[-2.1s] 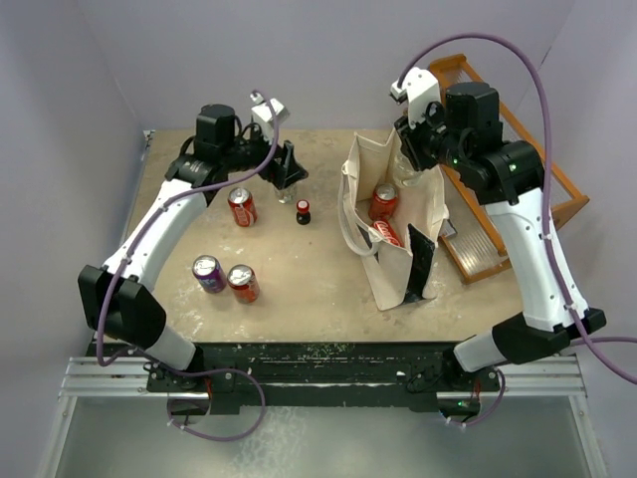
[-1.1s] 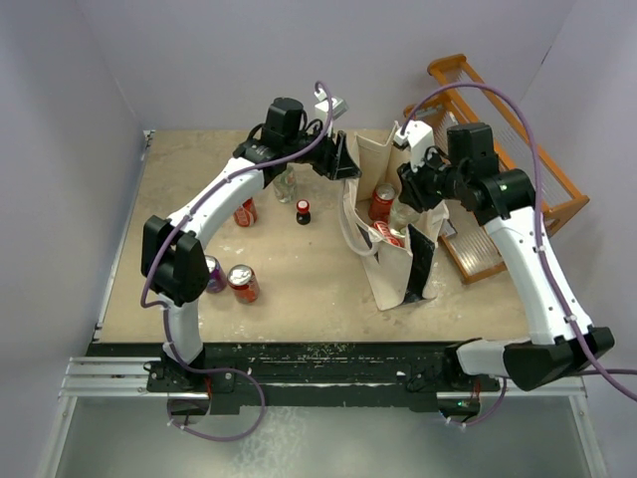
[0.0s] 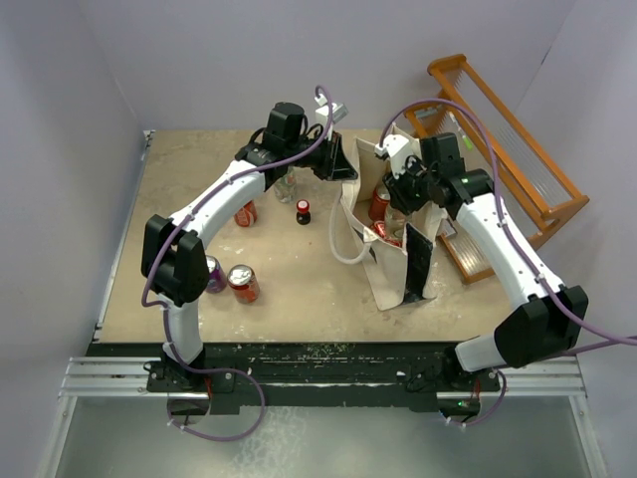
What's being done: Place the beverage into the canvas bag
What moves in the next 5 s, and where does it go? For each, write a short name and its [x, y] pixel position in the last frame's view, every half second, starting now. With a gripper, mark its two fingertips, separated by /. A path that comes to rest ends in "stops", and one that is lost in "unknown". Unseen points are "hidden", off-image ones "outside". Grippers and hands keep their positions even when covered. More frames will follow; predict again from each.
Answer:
clear glass bottle: [396, 217] [399, 216] [398, 224] [395, 228] [395, 221] [391, 226] [401, 234] stops
robot's right gripper: [393, 202]/[400, 195] [394, 202]/[401, 195] [394, 211]/[400, 203] [391, 217]/[397, 209] [394, 202]/[400, 195] [389, 212]/[395, 205] [397, 226]/[402, 218] [393, 218]/[398, 211] [395, 203]/[402, 197] [388, 212]/[394, 205] [390, 222]/[396, 215]

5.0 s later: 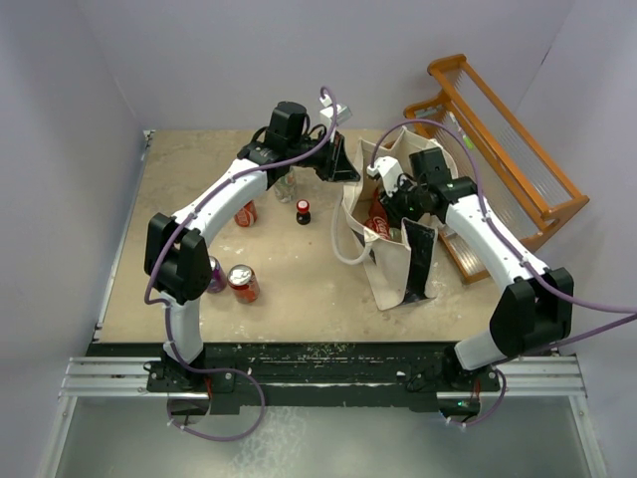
clear glass bottle: [397, 231] [396, 233] hidden hidden [397, 235] [397, 235] [398, 237] [400, 241] [401, 243] [401, 244] hidden
robot's left gripper: [360, 177]/[361, 178] [360, 177]/[361, 178] [360, 177]/[361, 178] [360, 177]/[361, 178] [361, 176]/[361, 176] [359, 173]/[363, 176] [352, 148]/[367, 164] [348, 147]/[363, 166] [350, 150]/[363, 169] [351, 148]/[365, 164] [344, 135]/[358, 148]
robot's right gripper: [390, 222]/[396, 215] [387, 224]/[393, 217] [385, 225]/[393, 216] [382, 218]/[395, 203] [381, 200]/[396, 183] [381, 189]/[397, 171] [391, 195]/[401, 183] [405, 244]/[409, 235] [403, 238]/[406, 228] [394, 225]/[399, 215] [380, 219]/[387, 208]

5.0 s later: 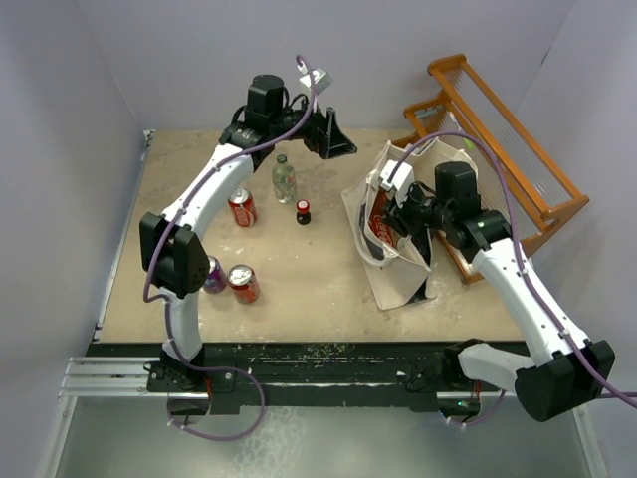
canvas bag: [404, 221] [402, 218] [399, 218] [397, 219] [395, 221] [391, 221] stops
red cola can: [380, 233] [378, 235] [376, 235] [376, 235] [375, 235] [375, 235] [374, 233] [373, 231] [369, 228] stops
robot's left gripper: [343, 135]/[357, 149] [371, 155]/[383, 166] [364, 183]/[369, 186] [362, 189]/[363, 190] [362, 197]/[362, 198] [361, 198]/[361, 199] [355, 193]/[356, 194] [352, 190]/[353, 191] [353, 190]/[353, 190] stops
robot's right gripper: [381, 219]/[387, 208] [390, 227]/[399, 218] [395, 242]/[400, 238] [414, 269]/[415, 263] [398, 252]/[403, 243] [387, 230]/[400, 218] [394, 248]/[410, 234] [391, 243]/[409, 231] [389, 241]/[409, 227] [386, 244]/[409, 227] [385, 243]/[403, 229]

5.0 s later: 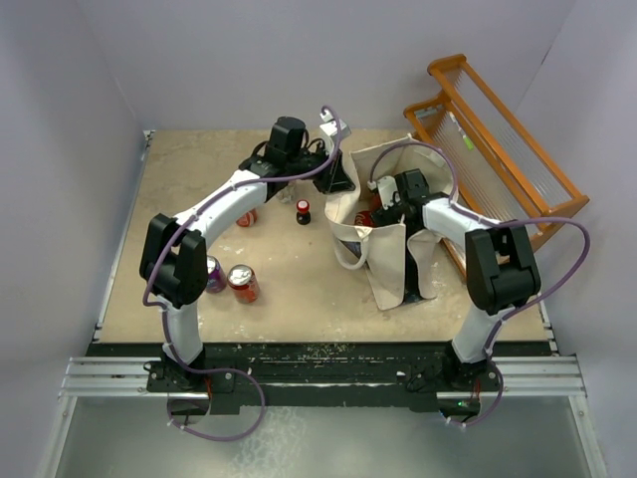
clear glass bottle: hidden hidden [397, 237] [397, 238] [398, 241] [399, 244] [405, 242] hidden [398, 251] hidden hidden
robot's left gripper: [354, 185]/[355, 186] [352, 179]/[353, 179] [352, 178]/[352, 179] [352, 178]/[353, 179] [353, 179]/[354, 179] [342, 172]/[360, 186] [343, 204]/[357, 215] [345, 226]/[350, 232] [353, 229]/[358, 236] [355, 225]/[360, 232] [354, 221]/[358, 227]
robot's right gripper: [385, 243]/[403, 229] [387, 237]/[404, 223] [394, 195]/[394, 195] [386, 227]/[394, 217] [401, 270]/[405, 255] [398, 277]/[400, 263] [389, 279]/[392, 265] [390, 262]/[398, 247] [399, 243]/[414, 229] [393, 236]/[417, 219] [381, 230]/[404, 210]

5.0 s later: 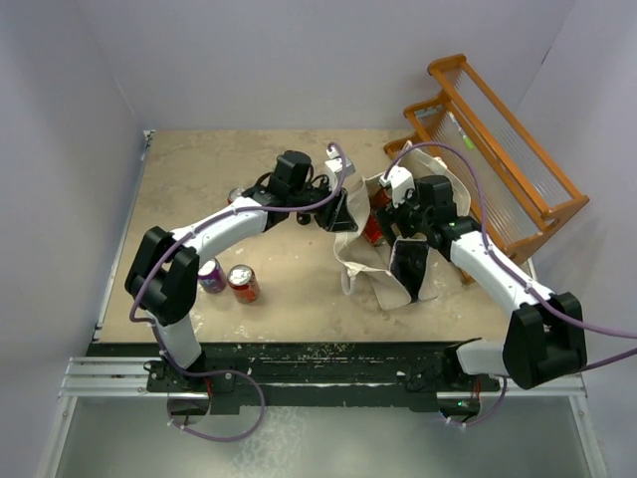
clear glass bottle: hidden hidden hidden [396, 249] [396, 249] [396, 249] [396, 249] [398, 245] [402, 244] [405, 239] [403, 238]
robot's left gripper: [353, 221]/[358, 227] [352, 222]/[357, 228] [352, 220]/[357, 226] [354, 214]/[359, 220] [355, 218]/[359, 224] [352, 219]/[356, 225] [353, 215]/[358, 220] [353, 211]/[358, 217] [353, 206]/[358, 212] [353, 201]/[359, 206] [353, 199]/[360, 205]
robot's right gripper: [381, 229]/[404, 210] [374, 222]/[398, 205] [390, 240]/[413, 217] [411, 258]/[430, 228] [403, 260]/[421, 233] [385, 240]/[409, 222] [382, 244]/[408, 228] [384, 243]/[403, 232] [386, 239]/[406, 228] [391, 225]/[411, 214] [387, 229]/[406, 216]

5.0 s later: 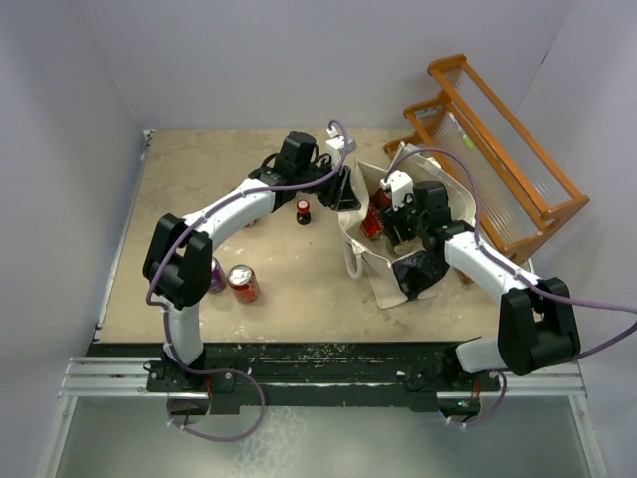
canvas bag: [402, 224] [403, 224] [403, 224] [402, 224] [401, 224] [398, 223] [394, 222] [387, 220] stops
robot's left gripper: [353, 199]/[360, 205] [354, 198]/[360, 204] [354, 198]/[361, 203] [354, 197]/[360, 203] [354, 197]/[360, 203] [354, 197]/[360, 203] [345, 198]/[350, 200] [336, 196]/[341, 197] [336, 195]/[339, 195] [329, 187]/[346, 189] [334, 164]/[350, 165]
robot's right gripper: [387, 229]/[406, 216] [383, 220]/[401, 207] [384, 224]/[402, 210] [385, 230]/[409, 210] [386, 215]/[412, 195] [379, 192]/[402, 175] [362, 206]/[382, 189] [355, 204]/[374, 187] [359, 210]/[377, 196] [363, 210]/[384, 195] [366, 213]/[386, 196]

